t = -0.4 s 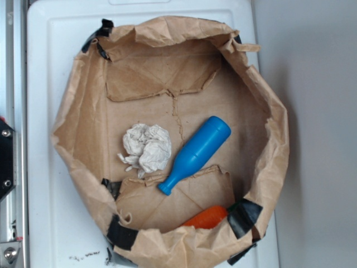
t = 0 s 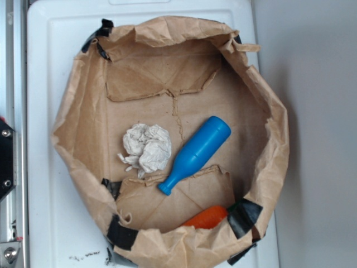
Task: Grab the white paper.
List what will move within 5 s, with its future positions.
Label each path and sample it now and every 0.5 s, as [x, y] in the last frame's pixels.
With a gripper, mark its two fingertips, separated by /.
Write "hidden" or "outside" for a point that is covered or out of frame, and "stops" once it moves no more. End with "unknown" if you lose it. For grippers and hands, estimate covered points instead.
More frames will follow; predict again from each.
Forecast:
crumpled white paper: [147, 149] [147, 149] [147, 149] [147, 149] [147, 149] [147, 149] [147, 149] [147, 149] hidden hidden [158, 154]
black robot gripper: outside outside [109, 126]/[165, 131] [110, 126]/[165, 131] [120, 126]/[174, 133] [140, 132]/[186, 138] [152, 134]/[192, 142] [136, 142]/[178, 152] [133, 152]/[173, 163] [134, 163]/[171, 174] [151, 162]/[189, 173]

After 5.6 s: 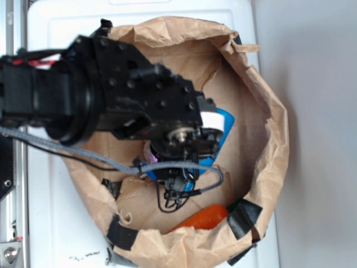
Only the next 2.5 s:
black robot gripper: [157, 151]/[195, 157] [164, 133]/[206, 140] [170, 116]/[216, 122] [159, 138]/[202, 146] [156, 147]/[196, 155] [156, 151]/[194, 159]

